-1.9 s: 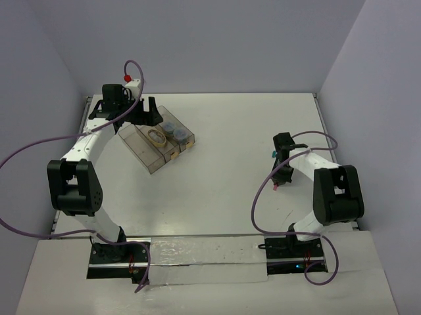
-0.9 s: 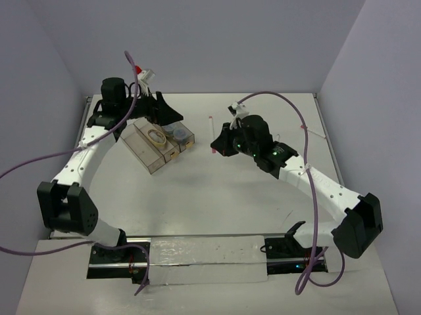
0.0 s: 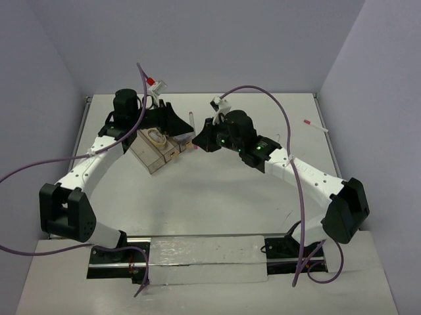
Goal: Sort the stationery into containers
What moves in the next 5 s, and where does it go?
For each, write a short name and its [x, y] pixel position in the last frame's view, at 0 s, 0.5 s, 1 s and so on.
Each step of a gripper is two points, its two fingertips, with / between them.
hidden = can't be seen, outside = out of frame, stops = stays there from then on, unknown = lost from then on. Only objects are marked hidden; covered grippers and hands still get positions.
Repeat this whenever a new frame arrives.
white marker with pink cap: [193, 130] [190, 131] [175, 127] [144, 128] [139, 143] [145, 150] stops
left gripper: [194, 131]/[186, 124] [195, 130]/[190, 125] [180, 124]/[177, 121] [148, 125]/[146, 122] [138, 139]/[139, 134] [135, 144]/[142, 136] [133, 130]/[140, 125] [132, 119]/[139, 116] [131, 115]/[138, 114] [132, 117]/[139, 116] [133, 121]/[140, 119]
right gripper: [191, 141]/[197, 144] [188, 142]/[194, 145] [182, 142]/[193, 148] [186, 141]/[199, 151] [198, 137]/[209, 149] [212, 129]/[223, 142] [251, 105]/[265, 122] [287, 93]/[299, 116] [310, 101]/[312, 127] [310, 101]/[310, 121] [310, 104]/[309, 120]

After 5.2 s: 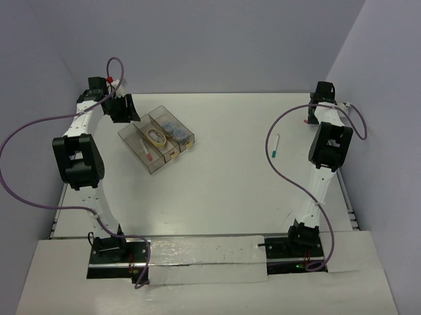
white marker with pink cap: [316, 126] [315, 127] [316, 128] [318, 128] [318, 129] [319, 130] [315, 130] [236, 119] [157, 107] [157, 116] [150, 117]
left gripper: [133, 122]/[141, 121] [132, 123]/[140, 120] [132, 121]/[139, 119] [133, 119]/[140, 117] [134, 121]/[141, 119] [134, 120]/[141, 118] [133, 116]/[140, 114] [136, 111]/[143, 108] [139, 106]/[146, 103] [145, 110]/[153, 106] [149, 112]/[151, 108]
right gripper: [310, 108]/[309, 123] [312, 121]/[311, 128] [312, 126]/[315, 131] [312, 123]/[321, 132] [309, 110]/[324, 131] [309, 122]/[321, 133] [308, 130]/[313, 135] [233, 121]/[238, 125] [157, 112]/[162, 115] [157, 120]/[162, 123] [153, 122]/[165, 124]

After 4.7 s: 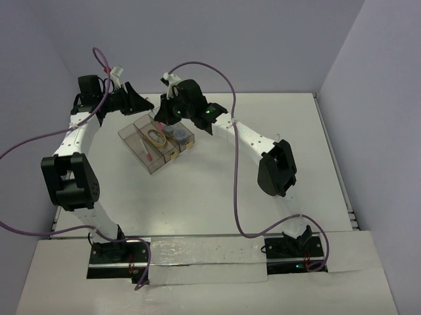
white marker with pink cap: [155, 114] [148, 120] [137, 132] [137, 144] [138, 150] stops
white marker with teal cap: [276, 146] [276, 146] [276, 146] [276, 146] [276, 146] [277, 146] [260, 141] [209, 125] [172, 112] [166, 112] [149, 115]
left gripper: [153, 109]/[155, 106] [146, 114]/[148, 110] [135, 126]/[137, 123] [131, 137]/[137, 132] [128, 139]/[140, 129] [125, 132]/[139, 122] [129, 123]/[142, 113] [147, 109]/[154, 101] [161, 102]/[165, 96] [165, 104]/[168, 101] [146, 107]/[149, 104]
right gripper: [154, 118]/[159, 121] [153, 125]/[169, 127] [195, 122]/[211, 123] [242, 124]/[255, 126] [261, 135]/[281, 143] [271, 141]/[282, 145] [257, 138]/[262, 140] [206, 121]/[211, 124] [169, 109]/[174, 112] [163, 108]/[168, 111] [160, 111]/[176, 112]

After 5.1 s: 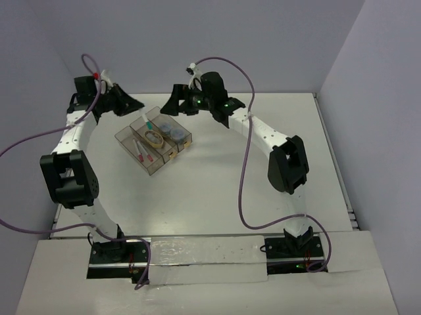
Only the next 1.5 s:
white marker with teal cap: [145, 116] [132, 144] [135, 147] [129, 150]
left gripper: [142, 108]/[145, 105] [127, 139]/[131, 135] [117, 134]/[127, 124] [91, 104]/[99, 98]
right gripper: [160, 112]/[178, 113] [194, 107]/[213, 109] [216, 108]/[234, 112] [268, 102]/[282, 110]

